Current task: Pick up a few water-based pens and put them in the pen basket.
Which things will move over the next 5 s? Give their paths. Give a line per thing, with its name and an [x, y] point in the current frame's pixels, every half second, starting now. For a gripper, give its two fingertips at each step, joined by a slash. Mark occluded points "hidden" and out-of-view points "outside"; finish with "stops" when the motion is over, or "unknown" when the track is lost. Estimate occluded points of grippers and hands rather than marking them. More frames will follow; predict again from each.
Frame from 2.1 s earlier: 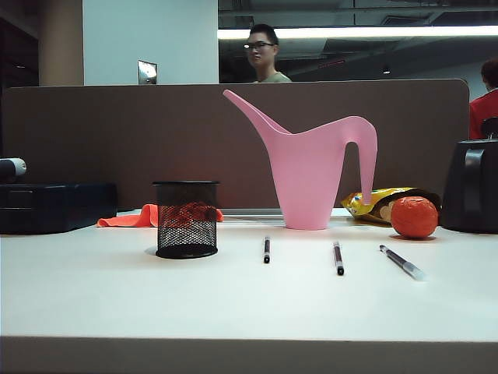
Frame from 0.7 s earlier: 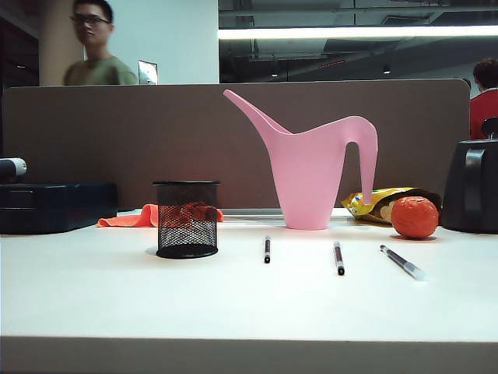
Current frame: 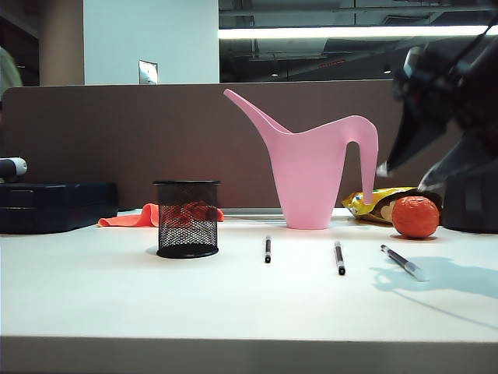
black pen with clear cap: [403, 263] [403, 263] [405, 259] [380, 226] [267, 120] [210, 122] [186, 171] [185, 207] stops
robot's right gripper: [390, 172]/[427, 186] [380, 242]/[418, 249] [394, 261]/[398, 261] [367, 214]/[372, 215] [255, 93]/[258, 95] [197, 98]/[200, 100] [170, 142]/[188, 152] [261, 121]/[263, 122] [317, 206]/[323, 207] [326, 238]/[348, 238] [332, 258]/[337, 258]

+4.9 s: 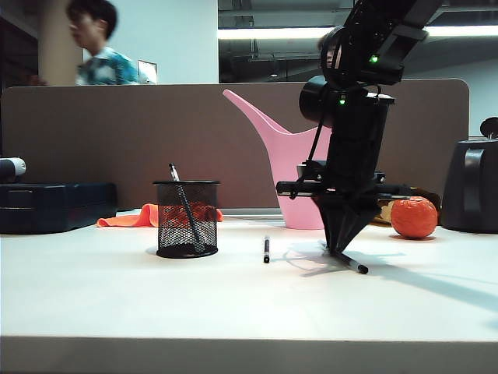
black pen with clear cap: [344, 259] [315, 224] [243, 126] [201, 125] [187, 199] [195, 204] stops
black pen with clear cap: [267, 249] [267, 249] [267, 249] [267, 249] [267, 249] [267, 249] [267, 249] [267, 249] [267, 249] [268, 249] [246, 177]
robot's right gripper: [333, 258]/[337, 258] [303, 222]/[307, 222] [236, 114]/[239, 116] [197, 112]/[199, 114] [177, 129]/[191, 138] [226, 131]/[229, 132] [265, 178]/[268, 178] [259, 232]/[280, 236] [257, 245]/[277, 249] [265, 250]/[269, 251] [271, 186]/[274, 187]

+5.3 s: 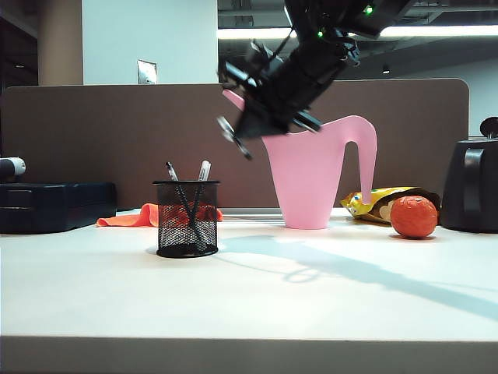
black pen with clear cap: [234, 138] [199, 133] [183, 141] [182, 159] [217, 222] [230, 226] [232, 227] [233, 227] stops
robot's right gripper: [234, 136]/[237, 138] [194, 118]/[197, 120] [180, 145]/[183, 147] [179, 144]/[185, 148] [183, 148]/[186, 150] [251, 163]/[253, 163] [248, 159]/[254, 160] [235, 196]/[251, 201] [235, 221]/[251, 225] [233, 227]/[247, 230] [244, 229]/[245, 229]

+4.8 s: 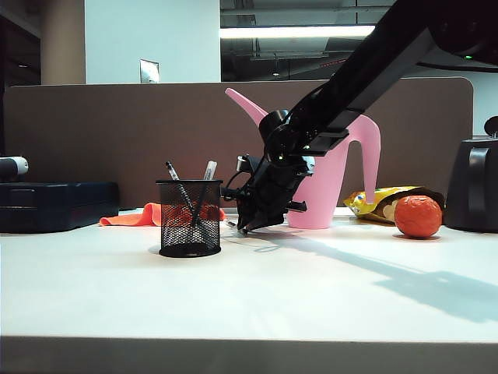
black pen with clear cap: [236, 227] [237, 227] [234, 227] [232, 227] [234, 228] [236, 201] [232, 162] [225, 109] [230, 52] [233, 22] hidden
robot's right gripper: [238, 229]/[247, 231] [244, 229]/[246, 230] [234, 228]/[248, 231] [234, 232]/[239, 233] [239, 233]/[242, 234] [241, 199]/[244, 199] [241, 162]/[244, 164] [239, 101]/[242, 103] [245, 41]/[248, 44] outside outside

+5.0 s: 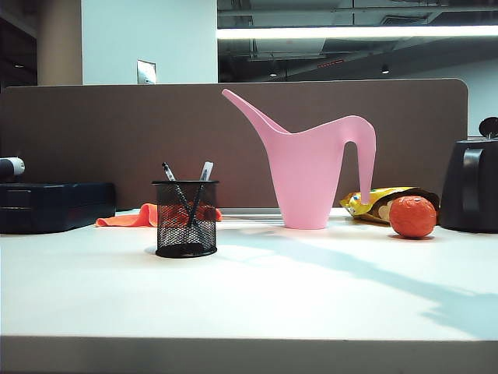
black pen with clear cap: hidden hidden hidden hidden [174, 2] [177, 43] [180, 106] [192, 141] [198, 158] [198, 174] [197, 152]
robot's right gripper: outside outside outside outside outside [184, 48]/[187, 51] [186, 116]/[189, 118] [193, 160]/[196, 162] [210, 165]/[214, 168] [209, 177]/[213, 181] [203, 149]/[206, 153]

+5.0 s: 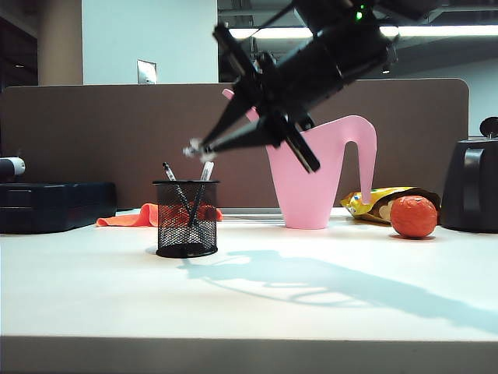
black pen with clear cap: [197, 150] [205, 132] [201, 138] [181, 189] [154, 261] [160, 260] [164, 259] [163, 239] [171, 202] [203, 162] [196, 159]
robot's right gripper: [203, 146]/[206, 150] [209, 122]/[211, 126] [206, 129]/[208, 134] [201, 112]/[206, 125] [186, 124]/[193, 136] [183, 217]/[206, 231] [174, 251]/[198, 258] [176, 268]/[182, 269] [159, 188]/[165, 190] [216, 161]/[220, 163] [198, 150]/[202, 152]

